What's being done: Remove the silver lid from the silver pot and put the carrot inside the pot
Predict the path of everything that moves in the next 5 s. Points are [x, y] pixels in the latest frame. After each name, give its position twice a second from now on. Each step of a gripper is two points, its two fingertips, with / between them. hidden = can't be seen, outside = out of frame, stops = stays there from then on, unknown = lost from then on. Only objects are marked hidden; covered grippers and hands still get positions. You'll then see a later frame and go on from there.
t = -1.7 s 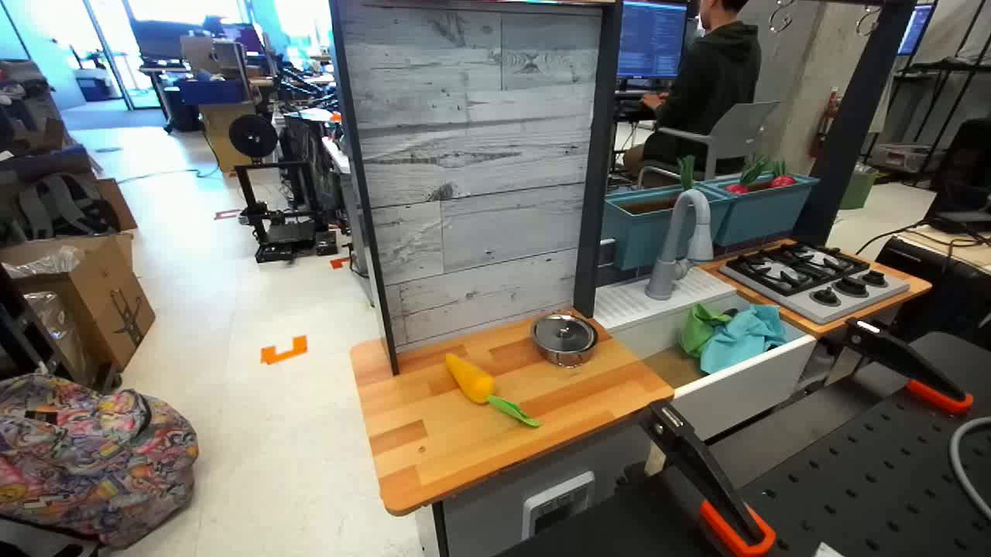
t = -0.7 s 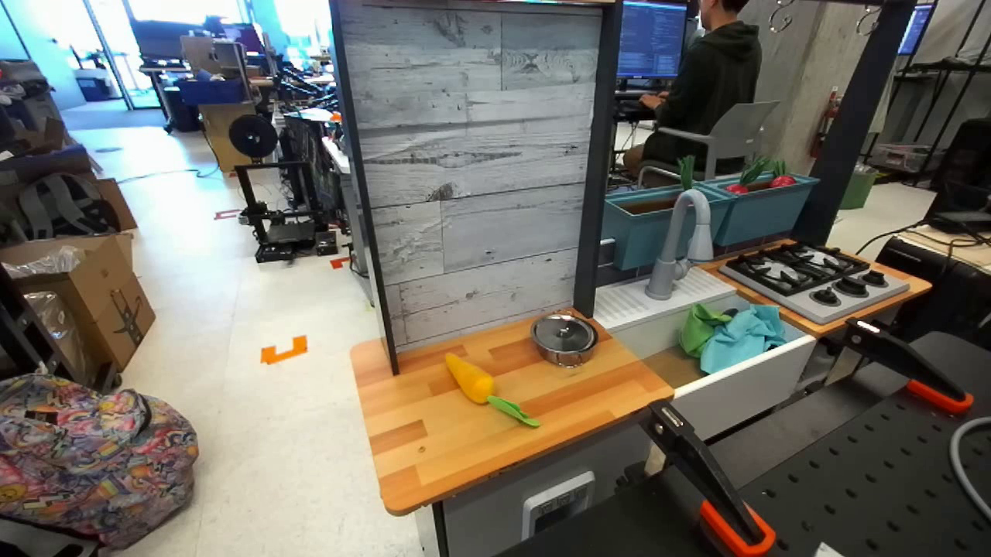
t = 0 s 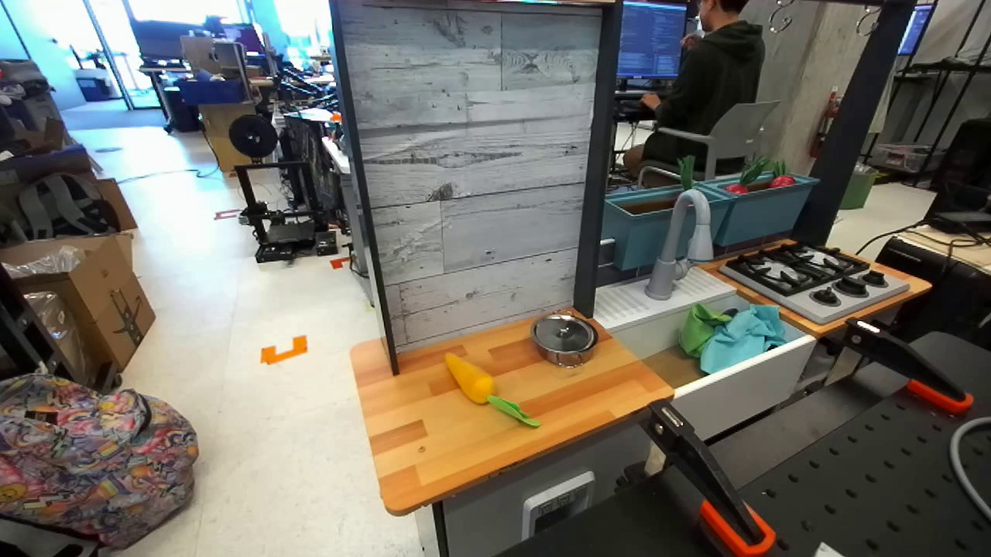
gripper: outside [679, 40]/[589, 14] [660, 183]/[588, 170] [640, 264]/[581, 252] [624, 316]/[568, 306] [607, 334]/[559, 327] [589, 331]/[571, 329] [583, 335]/[583, 335] [589, 325]/[563, 322] [595, 315]/[542, 309] [582, 324]/[544, 320]

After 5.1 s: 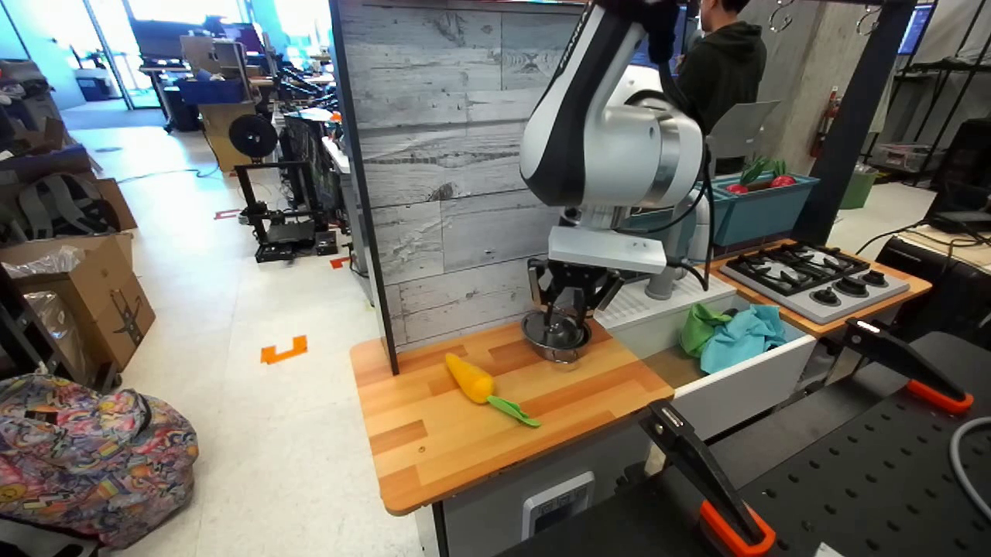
silver lid: [551, 330] [554, 328] [557, 326] [556, 327] [559, 327] [561, 327] [556, 328] [553, 356] [578, 399] stops
silver pot: [559, 339] [560, 337] [561, 334] [561, 334] [561, 334] [562, 334] [564, 333] [558, 331] [540, 331] [534, 332] [531, 333]
gripper: [578, 325]/[548, 323] [568, 322]/[562, 321] [569, 322]/[561, 321] [585, 320]/[546, 317] [589, 323]/[543, 319] [573, 327]/[558, 326] [562, 323]/[550, 323] [561, 353]/[548, 354] [588, 394]/[575, 398] [588, 394]/[576, 398] [593, 381]/[564, 391]

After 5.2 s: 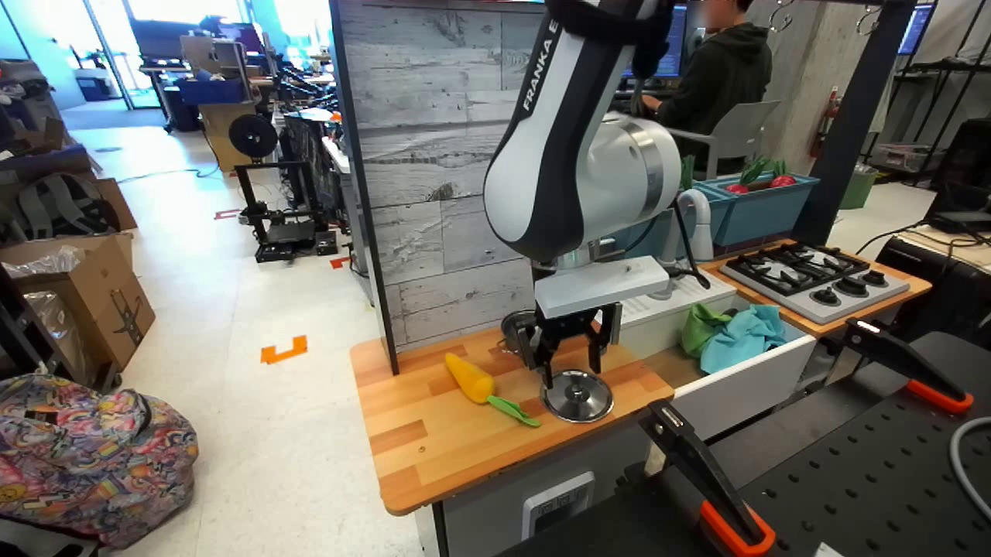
toy carrot: [482, 387] [482, 387] [482, 387] [482, 387] [484, 373] [490, 347] [495, 321] [509, 312] [528, 313] [544, 315] [545, 317]
gripper: [593, 370]/[552, 383] [561, 339]/[501, 355] [526, 344]/[462, 357] [523, 360]/[464, 372] [502, 377]/[478, 382] [486, 373]/[480, 374] [490, 331]/[484, 332] [524, 295]/[518, 295] [548, 296]/[542, 296] [552, 320]/[547, 320] [565, 325]/[540, 328]

